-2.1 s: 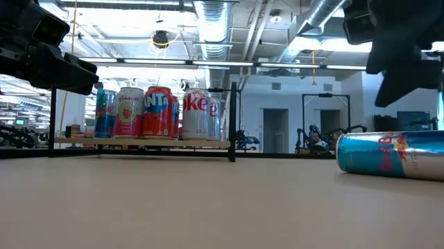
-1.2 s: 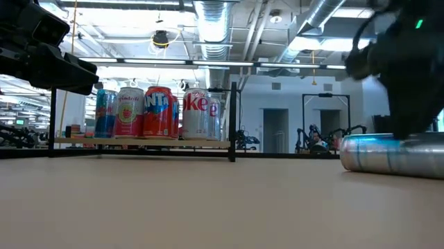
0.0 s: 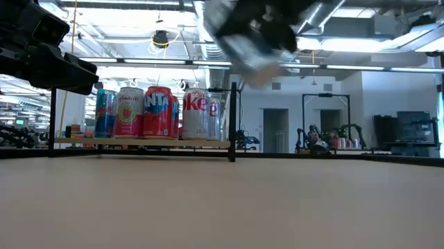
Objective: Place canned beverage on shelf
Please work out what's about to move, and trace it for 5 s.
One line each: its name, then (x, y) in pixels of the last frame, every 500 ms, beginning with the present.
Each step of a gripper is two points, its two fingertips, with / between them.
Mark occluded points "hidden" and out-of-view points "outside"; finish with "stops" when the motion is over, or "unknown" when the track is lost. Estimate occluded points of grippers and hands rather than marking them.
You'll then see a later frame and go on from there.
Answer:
blue and silver Red Bull can: (242, 42) (162, 82) (139, 122) (145, 122) (150, 122) stops
robot's left gripper: (97, 79)/(97, 79) (97, 79)/(97, 79) (97, 79)/(97, 79) (97, 79)/(97, 79) (97, 79)/(97, 79) (96, 79)/(96, 79) (94, 79)/(94, 79) (93, 79)/(93, 79) (118, 90)/(118, 90) (119, 82)/(119, 81) (134, 38)/(125, 13)
robot's right gripper: (218, 39)/(232, 56) (144, 66)/(160, 77) (119, 114)/(141, 119) (116, 100)/(145, 106) (160, 23)/(181, 38) (284, 82)/(287, 78) (294, 113)/(303, 111) (297, 100)/(298, 100) (295, 91)/(295, 91) (295, 83)/(295, 83) (295, 78)/(295, 78)

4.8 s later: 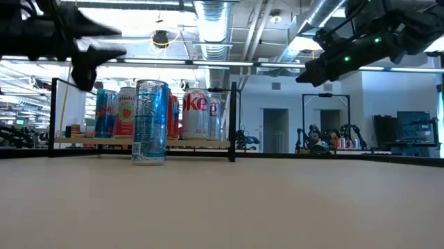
blue and silver Red Bull can: (150, 122) (150, 122) (150, 122) (150, 122) (149, 122) (149, 122) (144, 123) (144, 123) (144, 123) (144, 122) (126, 107)
robot's left gripper: (127, 51)/(123, 36) (155, 29)/(150, 3) (176, 61)/(177, 45) (173, 76)/(175, 65) (170, 85)/(173, 76) (175, 100)/(178, 95) (174, 71)/(177, 61) (161, 88)/(163, 78) (162, 99)/(165, 92) (163, 97)/(165, 91) (155, 69)/(136, 56)

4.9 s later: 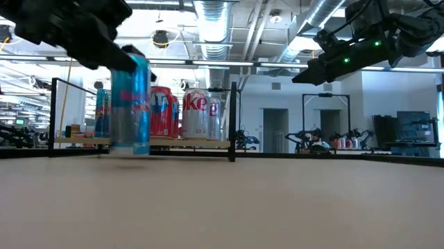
blue and silver Red Bull can: (130, 105) (110, 113) (112, 112) stops
robot's left gripper: (159, 76)/(145, 66) (146, 81)/(123, 65) (157, 80)/(135, 45) (179, 13)/outside (153, 25)/outside (147, 61)/(169, 31) (132, 70)/(152, 47) (125, 67)/(148, 42) (120, 74)/(144, 53) (114, 80)/(137, 59) (114, 78)/(130, 63)

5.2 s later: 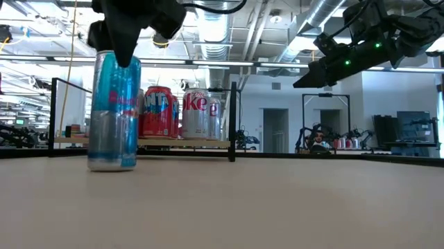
blue and silver Red Bull can: (114, 111) (120, 105) (125, 99) (131, 94) (136, 94) (141, 93) (140, 91) (135, 92) (136, 107) (144, 110) (144, 110)
robot's left gripper: (120, 78)/(132, 63) (105, 46)/(97, 37) (127, 60)/(102, 39) (145, 62)/(114, 43) (150, 65)/(124, 50) (153, 65)/(129, 48) (155, 55)/(124, 32) (154, 55)/(123, 32) (158, 56)/(125, 30) (184, 32)/outside (184, 45)/(186, 13)

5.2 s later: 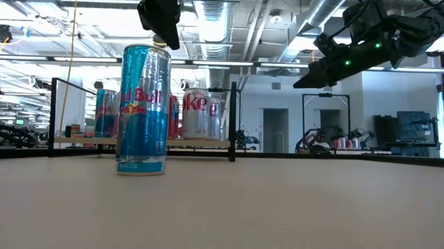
blue and silver Red Bull can: (144, 110) (144, 110) (144, 110) (144, 110) (144, 110) (144, 110) (132, 71) (114, 35) (84, 58) (89, 84) (91, 91)
robot's left gripper: (183, 44)/(183, 11) (170, 66)/(168, 35) (169, 63)/(165, 32) (161, 82)/(153, 55) (160, 85)/(152, 59) (158, 80)/(152, 60) (159, 39)/(150, 23) (121, 17)/(114, 8) (86, 39)/(82, 35) (94, 66)/(90, 65) (95, 72)/(93, 69)

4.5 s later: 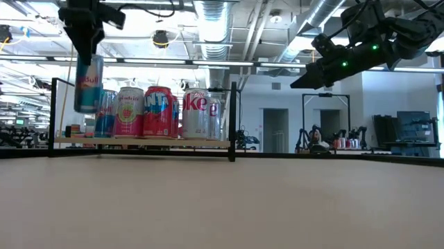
blue and silver Red Bull can: (89, 84) (91, 91) (89, 102) (88, 108) stops
robot's left gripper: (94, 66)/(90, 65) (95, 72)/(93, 69) (93, 88)/(90, 85) (91, 95)/(88, 92) (91, 96)/(87, 92) (90, 96)/(86, 93) (90, 93)/(86, 92) (102, 72)/(102, 69) (110, 65)/(110, 55) (90, 81)/(89, 81) (88, 85)/(88, 85)

